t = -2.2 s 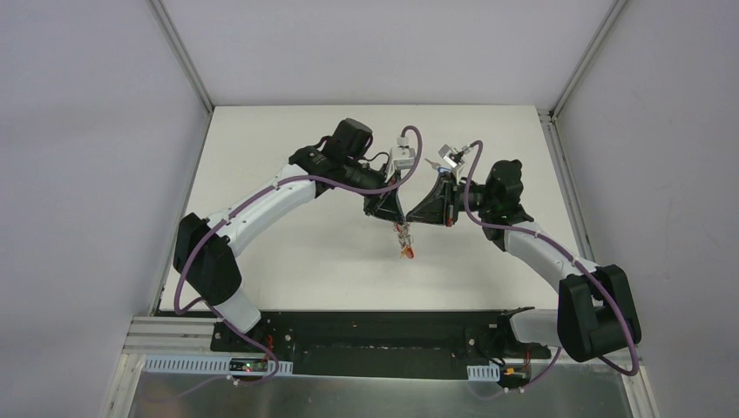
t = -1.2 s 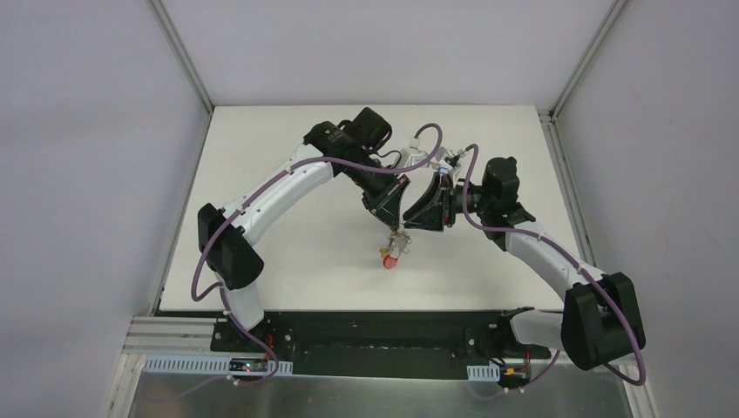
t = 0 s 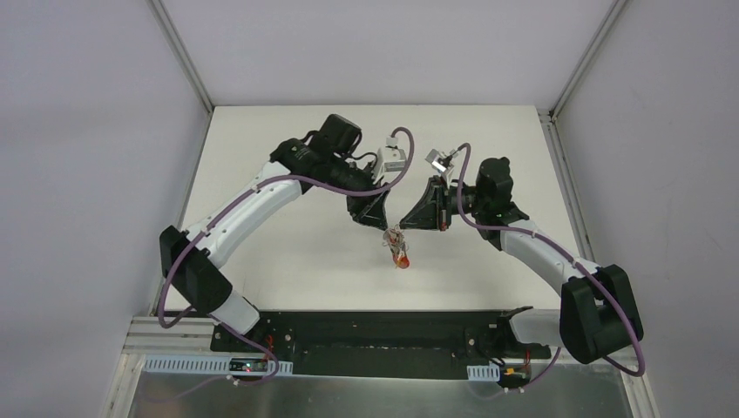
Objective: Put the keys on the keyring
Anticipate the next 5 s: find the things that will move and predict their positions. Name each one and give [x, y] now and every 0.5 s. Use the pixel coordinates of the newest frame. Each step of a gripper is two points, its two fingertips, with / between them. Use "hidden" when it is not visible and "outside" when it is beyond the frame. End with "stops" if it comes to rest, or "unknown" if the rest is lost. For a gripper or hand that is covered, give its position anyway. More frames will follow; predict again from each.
red-handled metal keyring with tagged keys: [397, 247] [399, 244] [396, 245] [403, 243] [410, 240] [415, 234] [413, 232] [405, 236] [401, 234] [396, 231] [402, 228]
robot's left gripper: [387, 215]/[389, 226] [394, 216]/[393, 229] [396, 229]/[395, 233] [401, 234]/[401, 234] [405, 234]/[405, 234] [408, 224]/[408, 224] [408, 217]/[408, 217] [400, 220]/[400, 220] [395, 217]/[395, 217] [392, 216]/[392, 216] [398, 207]/[398, 207]
robot's right gripper: [399, 225]/[399, 225] [400, 224]/[400, 224] [401, 222]/[401, 222] [402, 220]/[402, 220] [404, 217]/[404, 217] [405, 212]/[405, 212] [405, 209]/[405, 209] [406, 211]/[406, 211] [405, 217]/[405, 217] [408, 215]/[409, 212] [426, 201]/[429, 194]

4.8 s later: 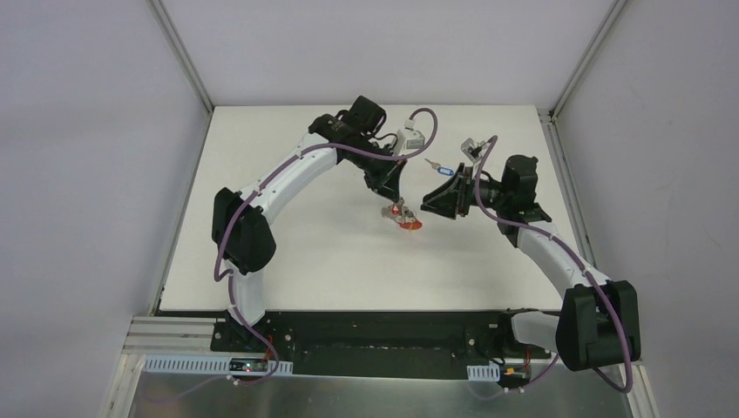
red-handled metal keyring with tagged keys: [403, 216] [400, 247] [403, 254] [402, 253] [401, 253] [401, 253] [401, 253] [401, 253] [401, 253] [400, 253] [399, 236]
robot's left gripper: [400, 200]/[400, 200] [398, 250]/[398, 250] [395, 264]/[399, 268] [375, 234]/[382, 247] [364, 228]/[373, 237] [378, 226]/[387, 230] [379, 223]/[387, 226] [382, 230]/[388, 233] [381, 231]/[384, 233] [381, 233]/[381, 233] [398, 210]/[398, 210]
robot's right gripper: [421, 205]/[423, 199] [438, 204]/[444, 196] [447, 211]/[455, 202] [447, 209]/[461, 195] [446, 206]/[462, 196] [450, 210]/[466, 201] [449, 212]/[465, 205] [451, 213]/[466, 206] [452, 212]/[467, 205] [452, 212]/[466, 205] [440, 199]/[449, 186]

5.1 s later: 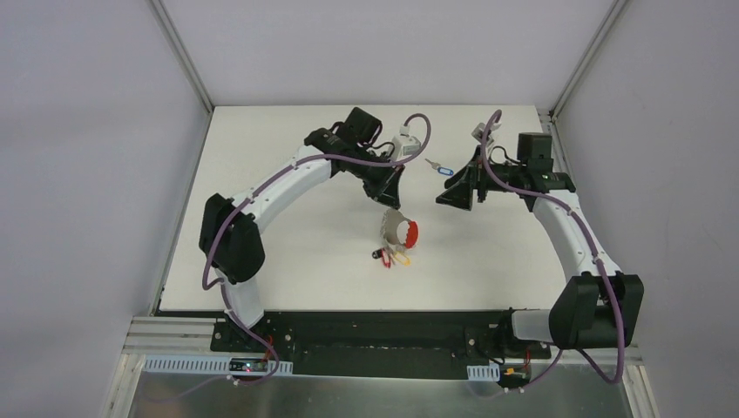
red-handled metal keyring with tagged keys: [398, 233] [410, 229] [412, 213] [414, 219] [414, 226] stops
robot's left gripper: [400, 206]/[400, 206] [410, 199]/[410, 199] [414, 198]/[414, 198] [415, 201]/[415, 201] [415, 203]/[415, 203] [415, 205]/[415, 205] [416, 204]/[416, 204] [417, 201]/[417, 201] [416, 195]/[416, 195] stops
robot's right gripper: [437, 199]/[444, 185] [418, 206]/[419, 197] [413, 211]/[414, 199] [406, 210]/[407, 203] [406, 210]/[406, 210] [406, 213]/[406, 212] [407, 214]/[408, 212] [408, 212]/[408, 209] [410, 207]/[411, 207] stops

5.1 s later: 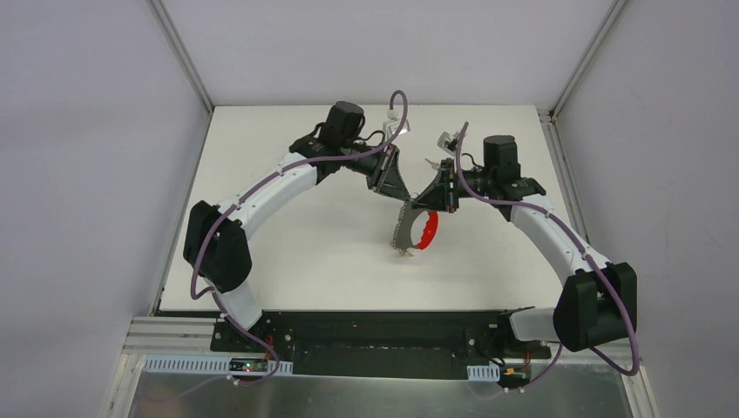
red-handled metal keyring with tagged keys: [415, 227] [415, 227] [413, 230] [413, 230] [413, 230] [412, 230] [419, 229] [421, 232] [422, 233] [411, 242] [412, 241]
robot's left gripper: [411, 196]/[411, 196] [412, 191]/[412, 191] [409, 200]/[411, 202] [412, 199]/[413, 202] [414, 200]/[415, 202] [414, 199]/[414, 199] [419, 205]/[419, 205] [421, 210]/[421, 210] [423, 212]/[423, 212] [411, 220]/[411, 220] [410, 221]/[410, 221]
robot's right gripper: [412, 205]/[412, 205] [411, 204]/[411, 204] [411, 204]/[411, 204] [411, 205]/[411, 205] [410, 205]/[410, 205] [410, 205]/[410, 205] [413, 212]/[414, 209] [419, 213]/[420, 207] [421, 215]/[422, 209] [420, 215]/[420, 208] [410, 225]/[410, 217]

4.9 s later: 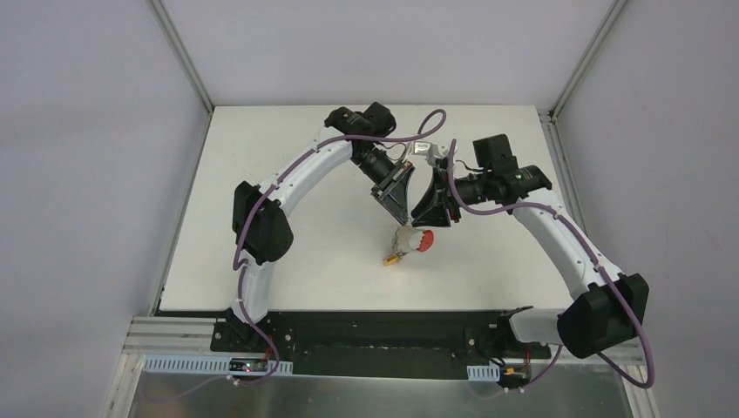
red-handled metal keyring with tagged keys: [412, 241] [412, 244] [410, 245] [408, 242] [407, 232] [406, 221] [405, 213] [410, 209] stops
robot's left gripper: [409, 221]/[409, 221] [410, 222]/[410, 222] [410, 222]/[410, 222] [409, 211]/[410, 212] [405, 188]/[408, 193] [400, 183]/[404, 185] [406, 179]/[409, 179] [407, 177]/[409, 176] [410, 170]/[412, 169] [413, 176]/[415, 175] [414, 178]/[416, 177]
robot's right gripper: [412, 223]/[411, 216] [408, 225]/[408, 222] [408, 223]/[408, 223] [409, 213]/[409, 213] [411, 198]/[411, 198] [410, 193]/[410, 193] [412, 185]/[412, 185] [416, 182]/[416, 182] stops

